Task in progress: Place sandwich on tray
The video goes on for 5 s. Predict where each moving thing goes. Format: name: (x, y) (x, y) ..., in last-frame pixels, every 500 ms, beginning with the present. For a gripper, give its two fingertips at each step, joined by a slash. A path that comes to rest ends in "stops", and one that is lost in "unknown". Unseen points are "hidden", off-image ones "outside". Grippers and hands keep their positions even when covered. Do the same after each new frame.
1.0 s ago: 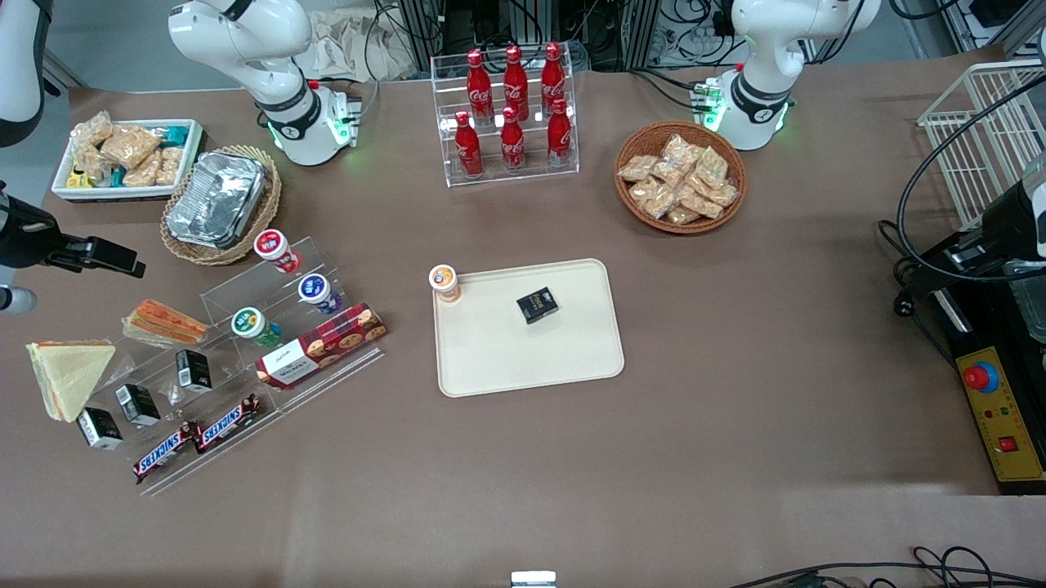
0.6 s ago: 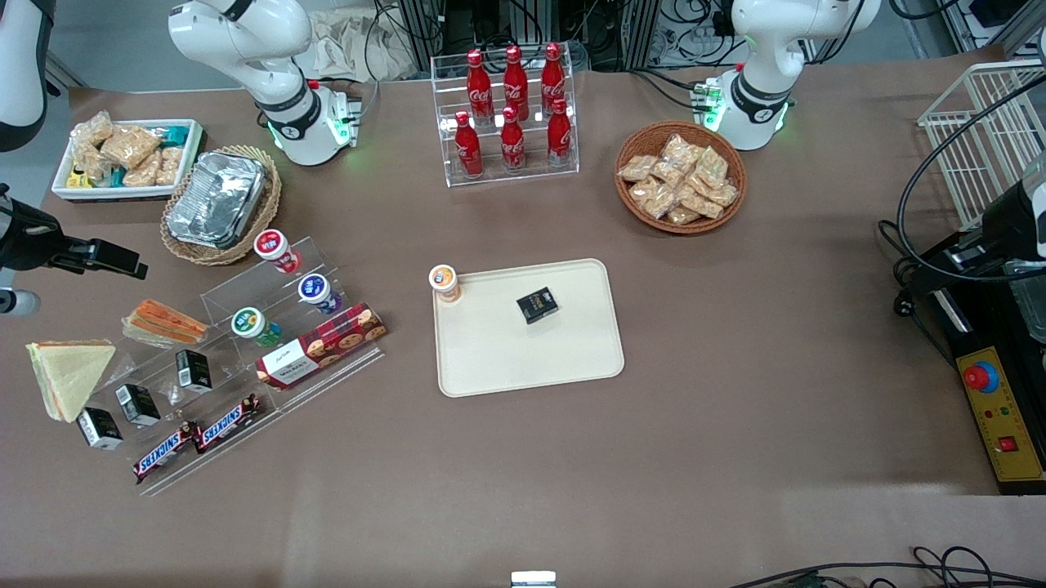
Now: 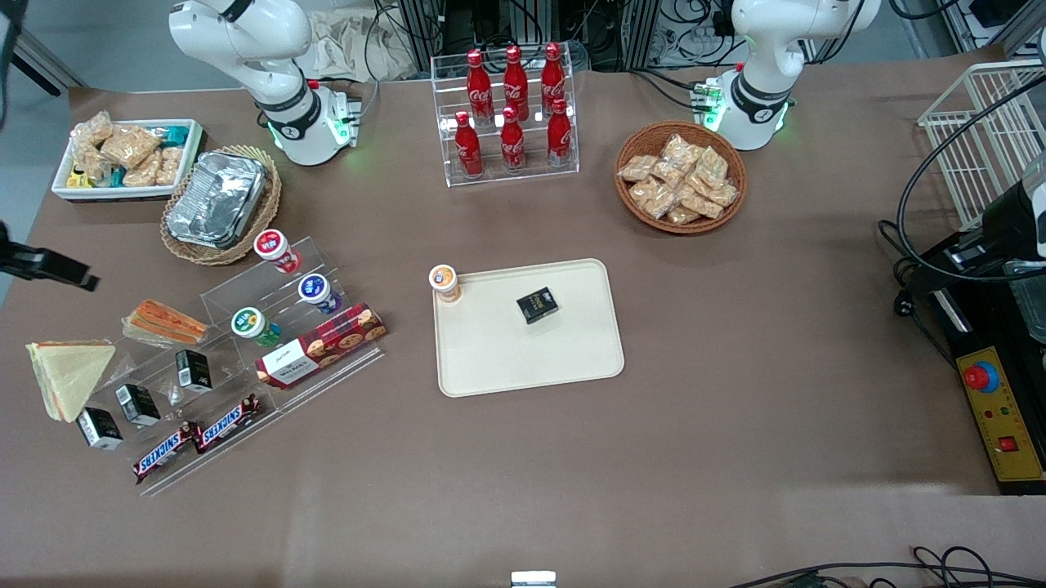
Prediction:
triangular white-bread sandwich: (69, 376) (69, 376) (69, 376) (68, 376) (66, 377) (63, 379) (129, 343) (272, 323) (414, 347) (504, 371) (520, 374)
gripper: (36, 273)/(92, 283) outside/(1, 292) outside/(45, 335) (36, 340)/(77, 352) (51, 354)/(79, 362) (53, 360)/(71, 364) (111, 320)/(123, 320) (246, 304)/(259, 303) (395, 318)/(407, 315) (474, 351)/(483, 344) (491, 369)/(495, 360)

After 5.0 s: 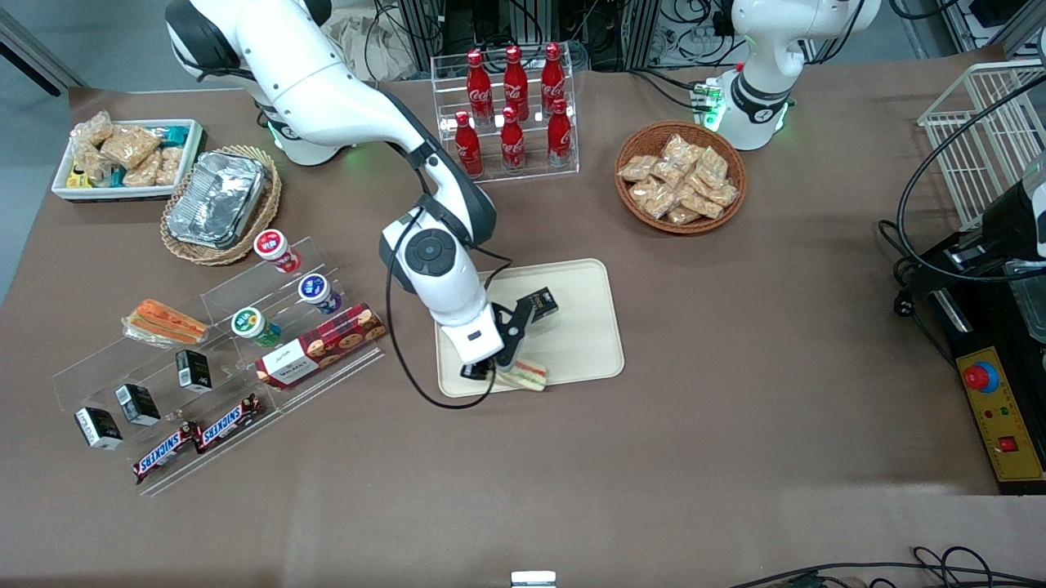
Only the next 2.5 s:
gripper: (490, 370)/(494, 360) (521, 348)/(522, 338) (511, 360)/(512, 343) (501, 374)/(508, 332) (449, 341)/(481, 304) (297, 322)/(348, 294)

